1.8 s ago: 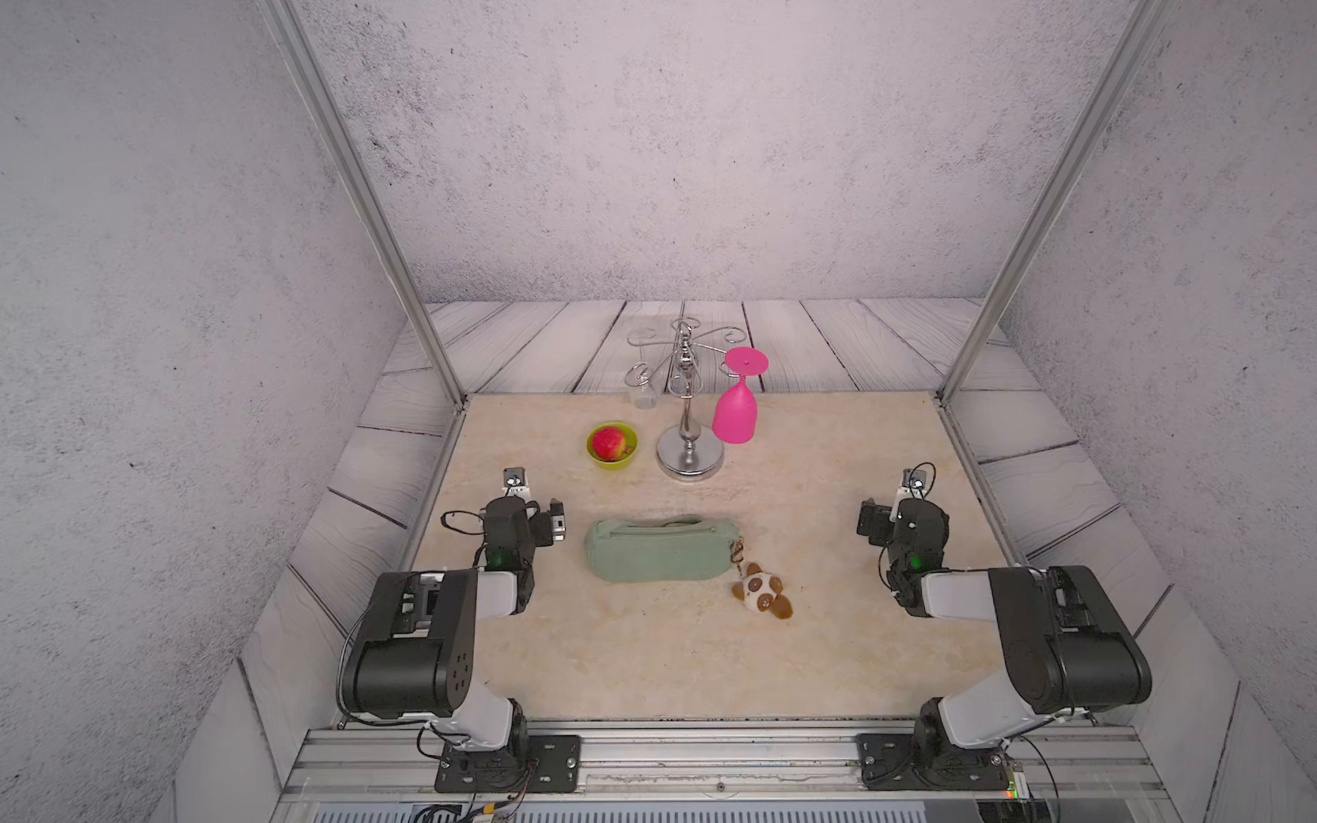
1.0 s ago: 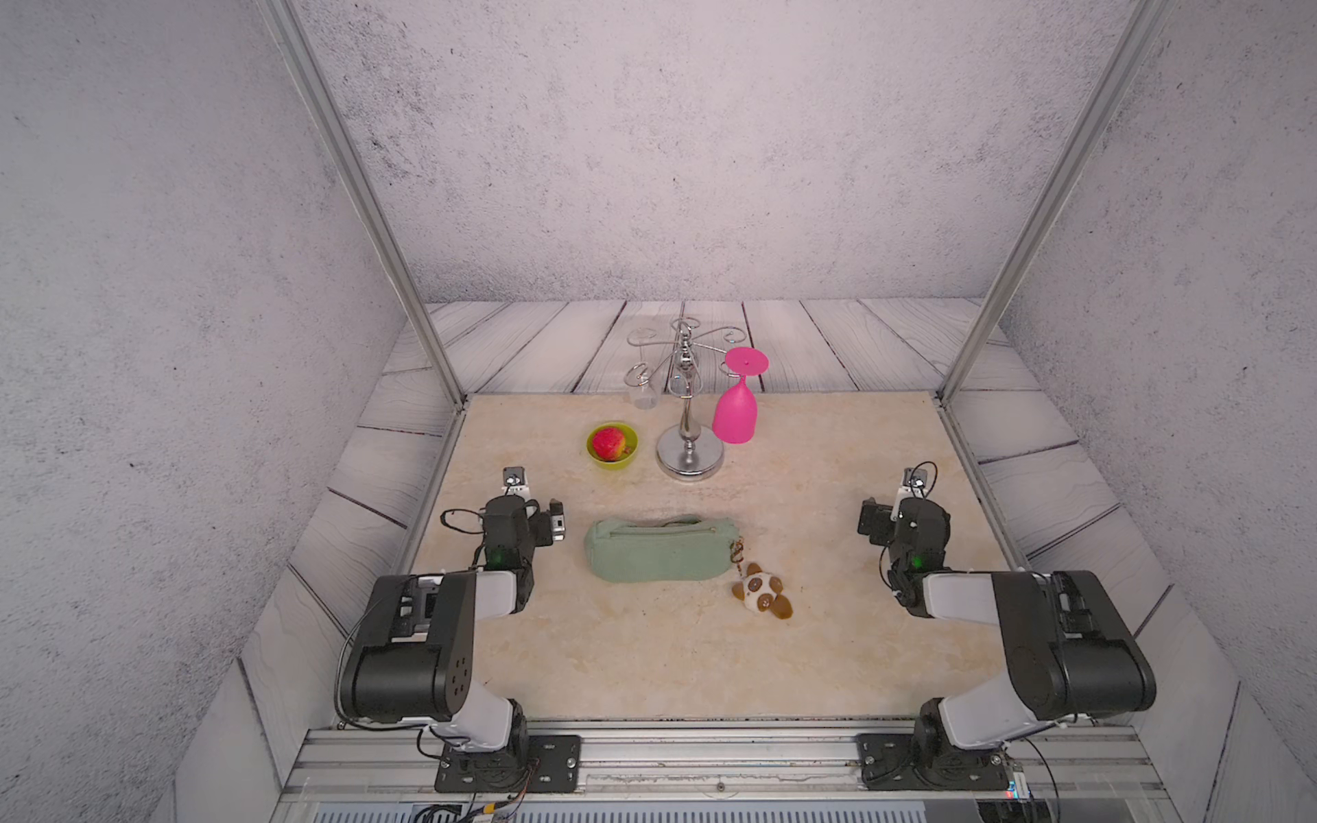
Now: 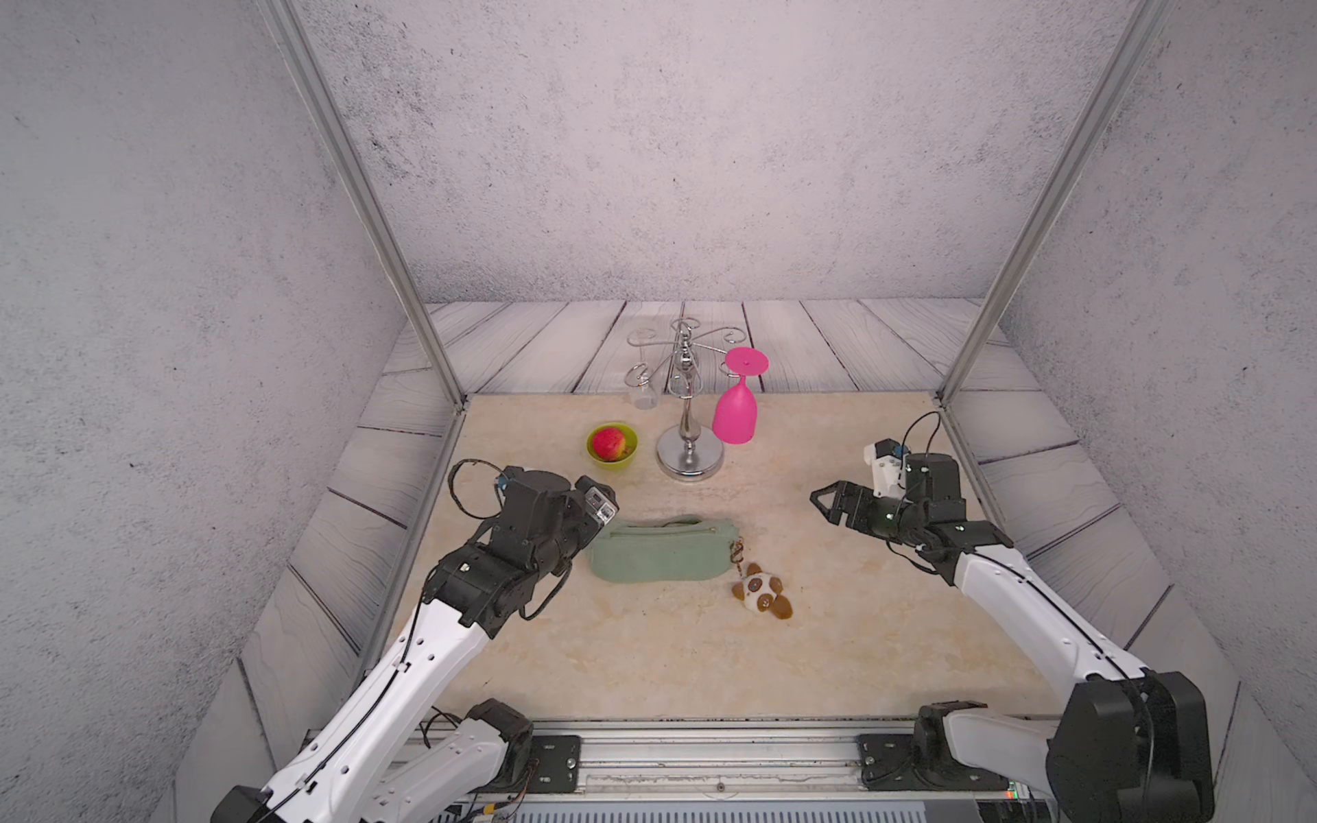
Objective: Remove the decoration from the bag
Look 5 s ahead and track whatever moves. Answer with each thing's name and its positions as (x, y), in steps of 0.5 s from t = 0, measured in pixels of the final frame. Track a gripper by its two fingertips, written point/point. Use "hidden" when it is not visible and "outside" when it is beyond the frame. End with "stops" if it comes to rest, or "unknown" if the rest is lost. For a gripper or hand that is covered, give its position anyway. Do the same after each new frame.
green fabric bag: (663, 549) (663, 549) (663, 549) (654, 550) (631, 551) (613, 551) stops
brown and white plush keychain: (761, 588) (761, 588) (761, 588) (758, 587) (740, 581) (720, 576) stops
robot's left gripper: (575, 533)/(611, 491) (646, 561)/(675, 514) (656, 547)/(679, 505) (643, 551)/(665, 513) (599, 557)/(619, 522) (568, 540)/(601, 503) (592, 518)/(640, 505) (630, 553)/(670, 550) (638, 546)/(675, 543) stops
robot's right gripper: (811, 497)/(844, 508) (771, 520)/(802, 526) (753, 512)/(778, 516) (729, 527)/(747, 529) (689, 536)/(706, 535) (684, 537)/(710, 533) (711, 568)/(736, 557) (694, 577)/(712, 565) (683, 576)/(699, 565) (677, 578)/(692, 568) (680, 580)/(688, 575)

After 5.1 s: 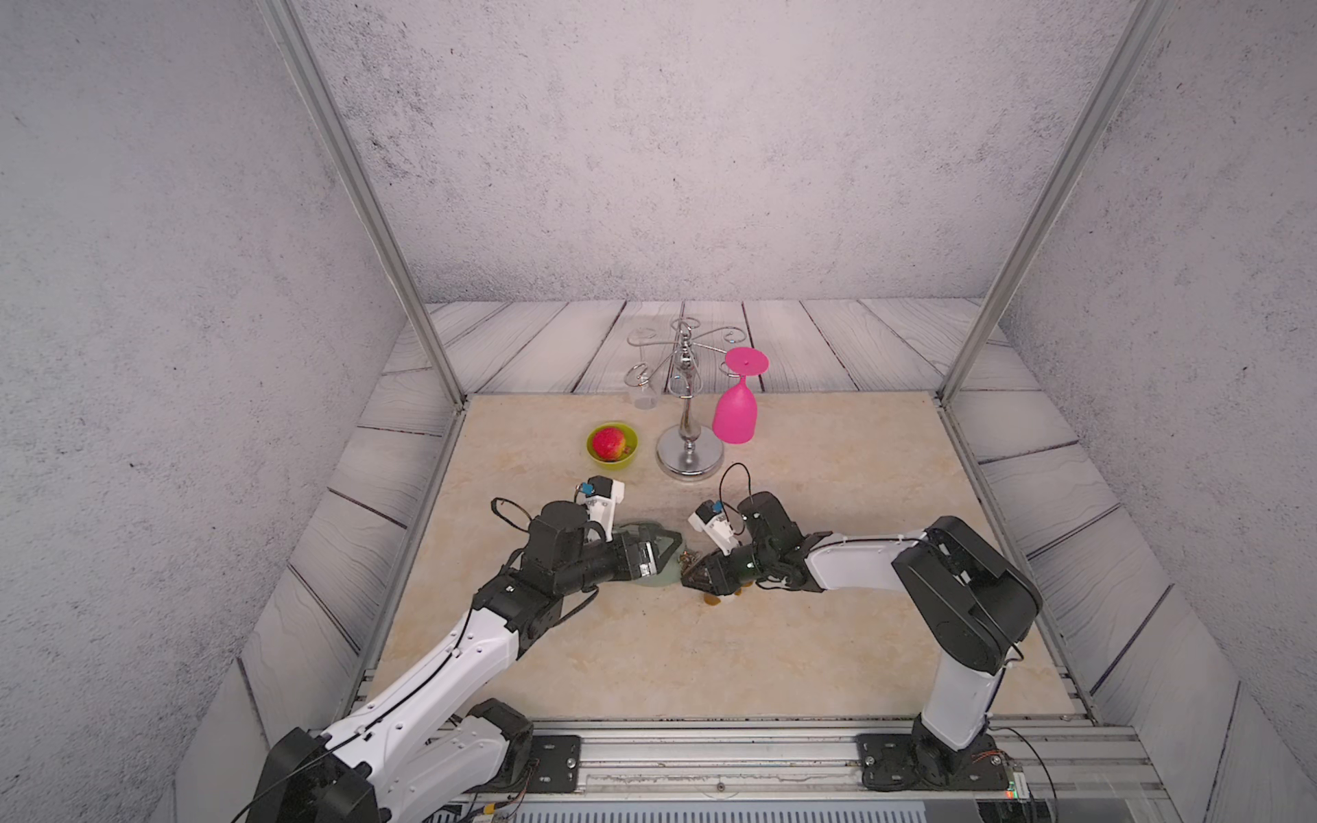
robot's left gripper: (644, 542)/(680, 537) (647, 544)/(682, 540) (652, 557)/(685, 552) (668, 560)/(691, 557) (675, 562)/(692, 560) (681, 565)/(696, 563) (669, 567)/(691, 562) (677, 574)/(700, 566) (683, 571)/(700, 563) stops
robot's right gripper: (682, 583)/(689, 578) (688, 585)/(689, 584) (693, 589)/(694, 588) (695, 599)/(695, 598) (698, 602)/(698, 601) stops

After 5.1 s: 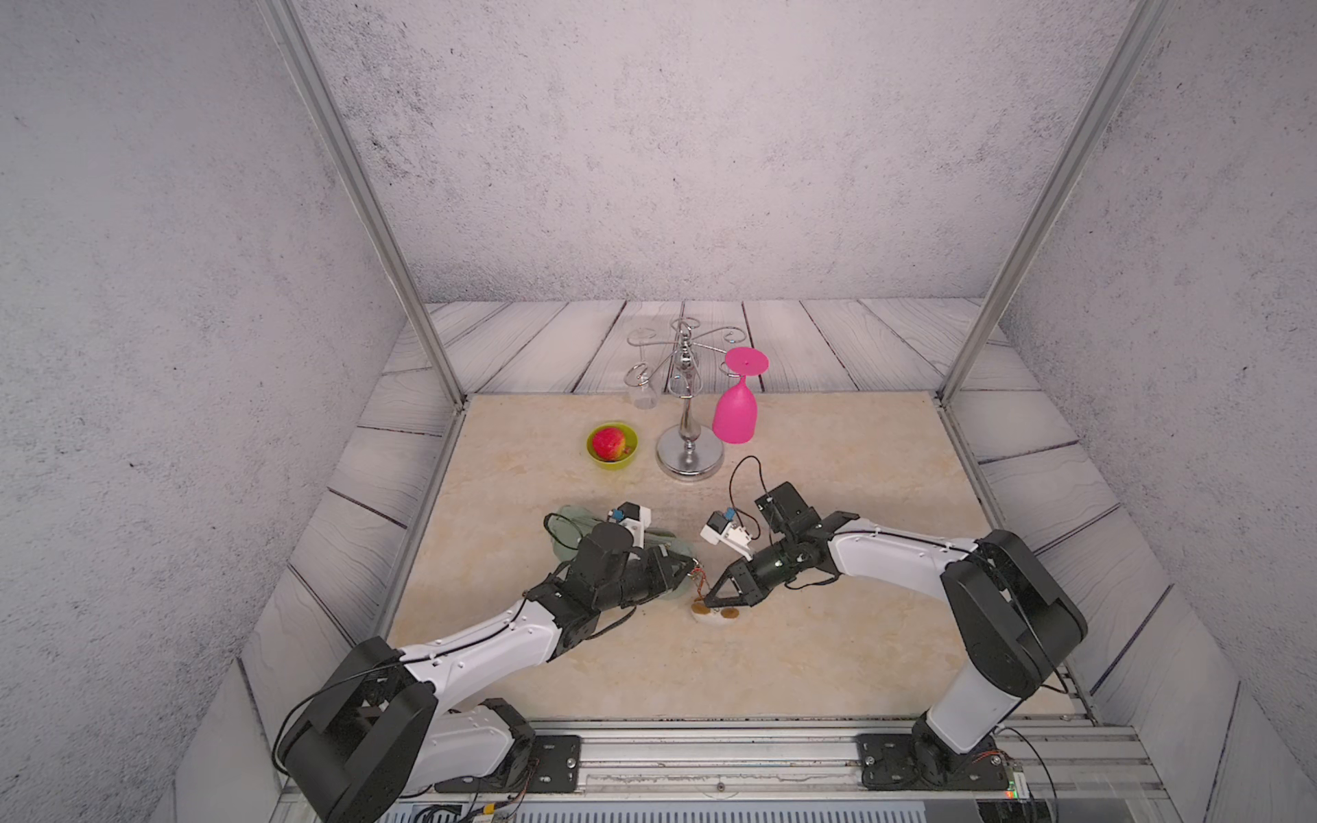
brown and white plush keychain: (714, 605) (714, 605) (702, 595) (698, 584) (695, 574) stops
robot's left gripper: (689, 564)/(691, 562) (689, 560)/(691, 559) (687, 555)/(690, 553) (683, 543)/(686, 541) (677, 543)/(679, 541) (674, 535)/(675, 532) stops
robot's right gripper: (706, 605)/(707, 604) (706, 604)/(707, 604) (708, 589)/(719, 581) (710, 556)/(739, 540) (721, 546)/(750, 533) (729, 548)/(759, 537) (727, 549)/(757, 535) (714, 554)/(743, 536) (695, 558)/(726, 536) (683, 553)/(716, 531) (675, 547)/(708, 525)

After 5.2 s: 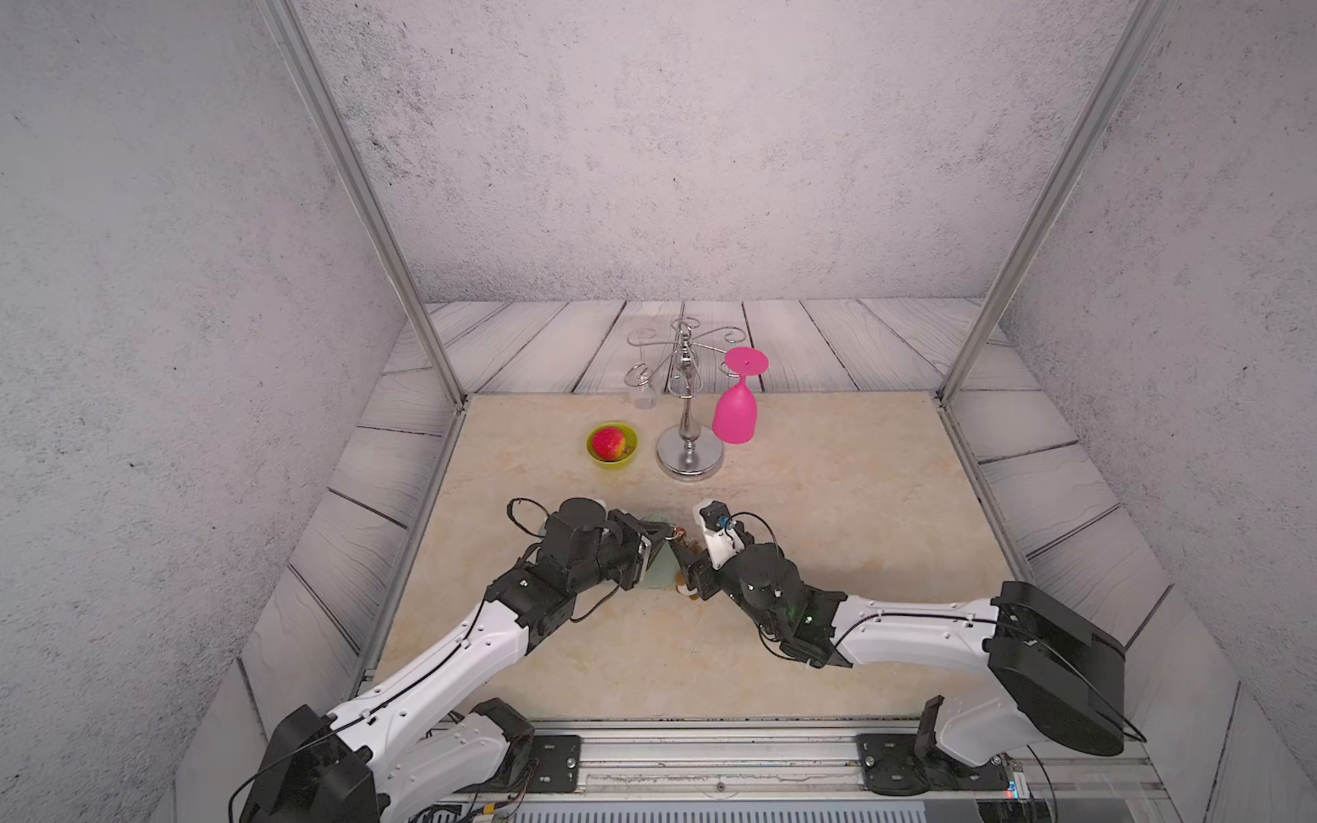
robot's right gripper: (671, 542)/(703, 521) (671, 542)/(699, 524) (670, 539)/(693, 525) (673, 538)/(686, 529) (675, 541)/(687, 532) (676, 546)/(686, 538) stops

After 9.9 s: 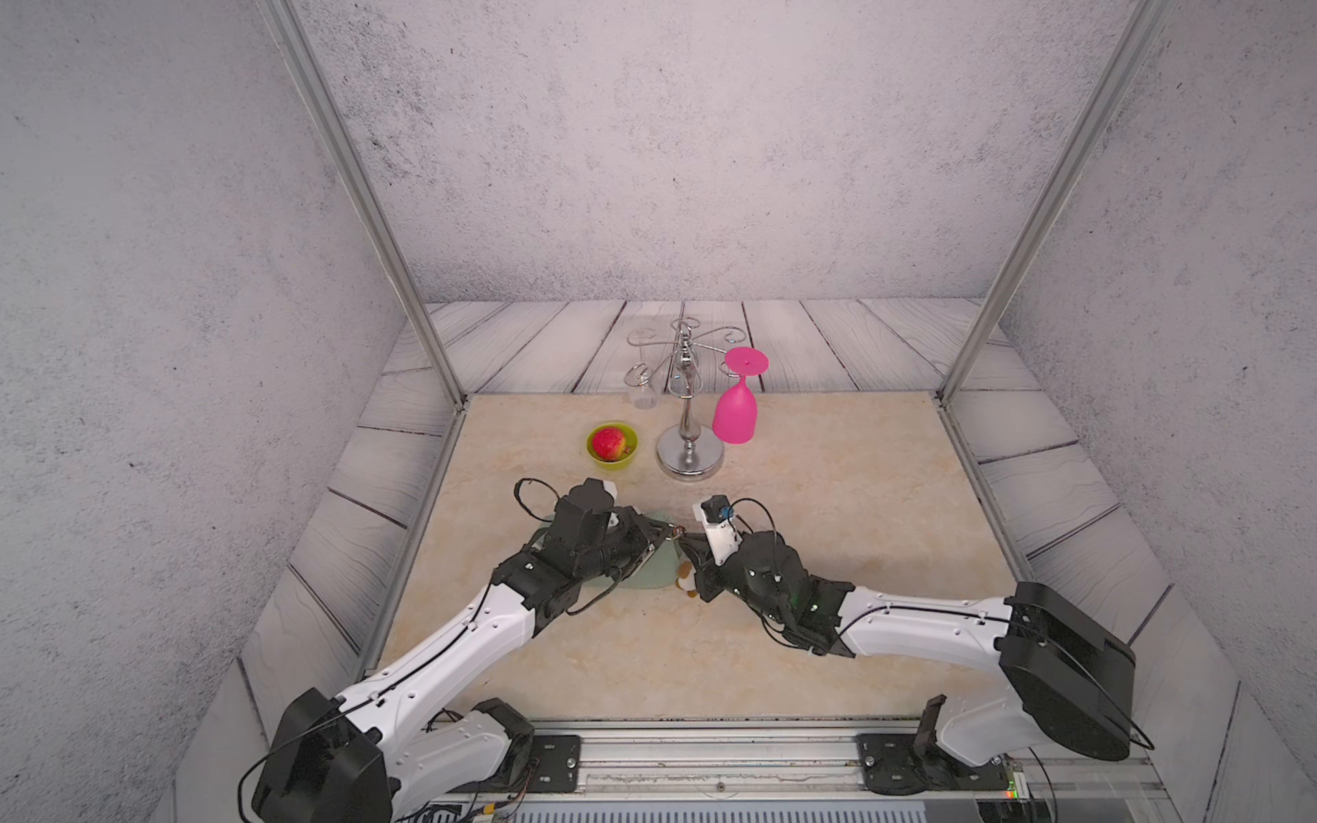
green fabric bag: (607, 551) (611, 545) (612, 537) (612, 534) (611, 532) (617, 531) (625, 530) (630, 528) (629, 529) stops
brown and white plush keychain: (694, 570) (695, 563) (695, 556) (693, 553) (689, 557) (695, 557) (704, 554) (710, 550) (713, 539) (720, 510) (724, 494)
robot's left gripper: (665, 530)/(667, 528) (659, 521)/(662, 519) (664, 518)/(667, 517) (665, 516)/(668, 515) (665, 516)/(669, 515) (671, 515)/(674, 513) (676, 518)/(679, 517) (681, 515)/(684, 513) (686, 508)/(688, 506) (694, 539)/(696, 536) (686, 537)/(688, 534)
robot's right gripper: (681, 539)/(684, 537) (677, 532)/(680, 530) (681, 531)/(684, 530) (679, 531)/(681, 530) (673, 538)/(676, 536) (685, 533)/(688, 531) (697, 531)/(699, 529) (700, 525)/(703, 524) (701, 516)/(704, 515) (693, 478)/(695, 477) (715, 469)/(717, 468)

